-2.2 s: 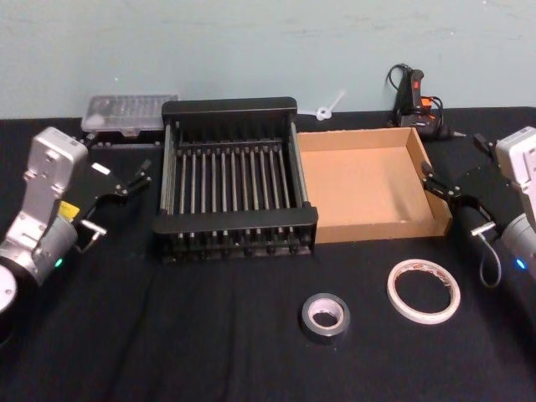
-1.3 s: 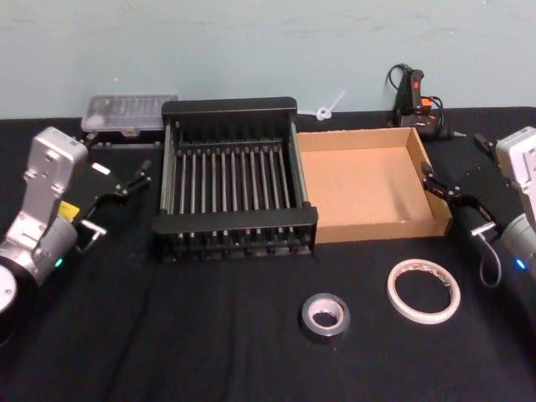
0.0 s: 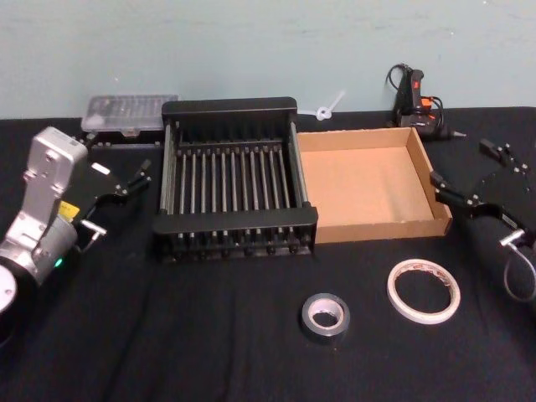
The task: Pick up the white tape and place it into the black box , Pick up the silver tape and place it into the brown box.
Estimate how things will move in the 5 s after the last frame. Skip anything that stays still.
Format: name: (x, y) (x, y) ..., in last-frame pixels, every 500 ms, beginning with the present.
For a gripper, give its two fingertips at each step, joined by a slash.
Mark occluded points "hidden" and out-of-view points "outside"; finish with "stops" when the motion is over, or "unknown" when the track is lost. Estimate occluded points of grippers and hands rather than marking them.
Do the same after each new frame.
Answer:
robot's right gripper: (433, 172)/(479, 144) (423, 214)/(465, 183) (411, 259)/(446, 223) (401, 293)/(431, 257) (399, 309)/(428, 272) (396, 314)/(424, 277) (395, 314)/(423, 278) (394, 316)/(421, 280) stops

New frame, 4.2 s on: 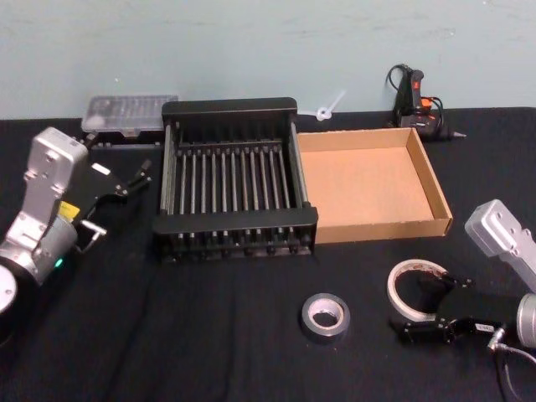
white tape roll: (424, 291) (424, 291) (424, 291) (424, 291) (426, 288) (429, 285) (430, 265) (420, 225) (401, 196) (376, 168) (343, 151)
robot's right gripper: (393, 319)/(421, 284) (393, 319)/(421, 284) (394, 317)/(419, 285) (400, 309)/(413, 292) (408, 303)/(411, 299) (408, 303)/(411, 299) (407, 289)/(410, 284) (397, 246)/(400, 241) (376, 217)/(380, 212) (350, 188)/(353, 184) (320, 173)/(323, 168)

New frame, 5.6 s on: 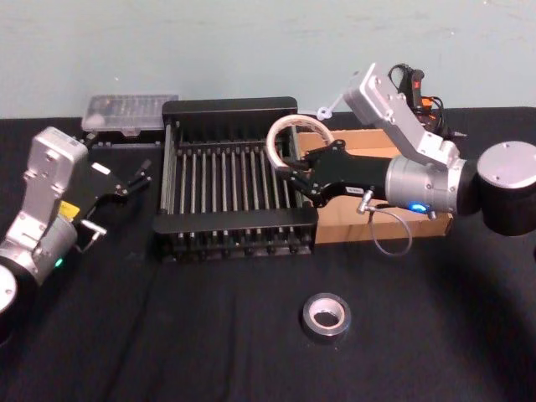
white tape roll: (301, 146) (276, 145) (270, 142) (254, 200) (251, 211) stops
robot's right gripper: (280, 169)/(283, 164) (256, 170)/(258, 165) (251, 168)/(253, 163) (247, 172)/(254, 158) (240, 183)/(259, 148) (245, 186)/(268, 144) (273, 182)/(299, 141) (318, 212)/(344, 169) (338, 269)/(360, 225) (332, 305)/(350, 260) (325, 311)/(343, 267)

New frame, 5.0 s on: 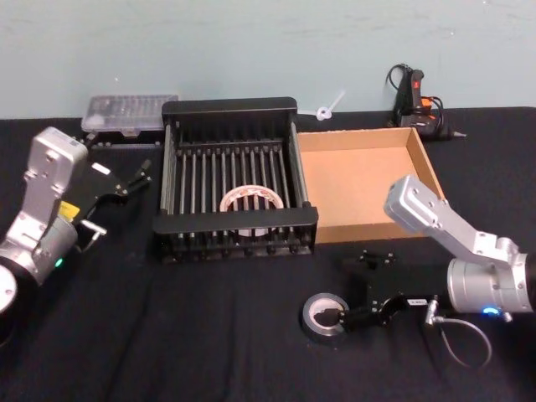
silver tape roll: (326, 318) (326, 318) (326, 318) (326, 318) (326, 318) (328, 314) (329, 309) (344, 257) (359, 218) (372, 196) (380, 181)
robot's right gripper: (325, 311)/(343, 267) (319, 313)/(338, 270) (316, 312)/(335, 269) (317, 311)/(335, 269) (320, 301)/(331, 278) (326, 293)/(330, 286) (327, 290)/(330, 283) (341, 249)/(345, 243) (369, 186)/(374, 181) (385, 167)/(390, 163) (386, 166)/(392, 162)

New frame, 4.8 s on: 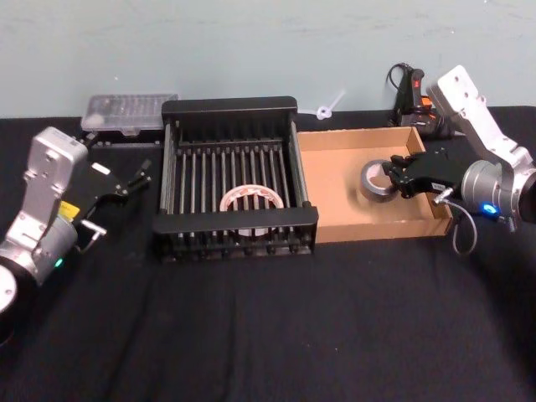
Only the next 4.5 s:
silver tape roll: (380, 181) (379, 182) (378, 197) stops
robot's right gripper: (386, 165)/(392, 161) (385, 166)/(391, 162) (375, 172)/(397, 156) (369, 177)/(404, 152) (375, 157)/(414, 133) (391, 154)/(438, 129) (390, 176)/(438, 151) stops

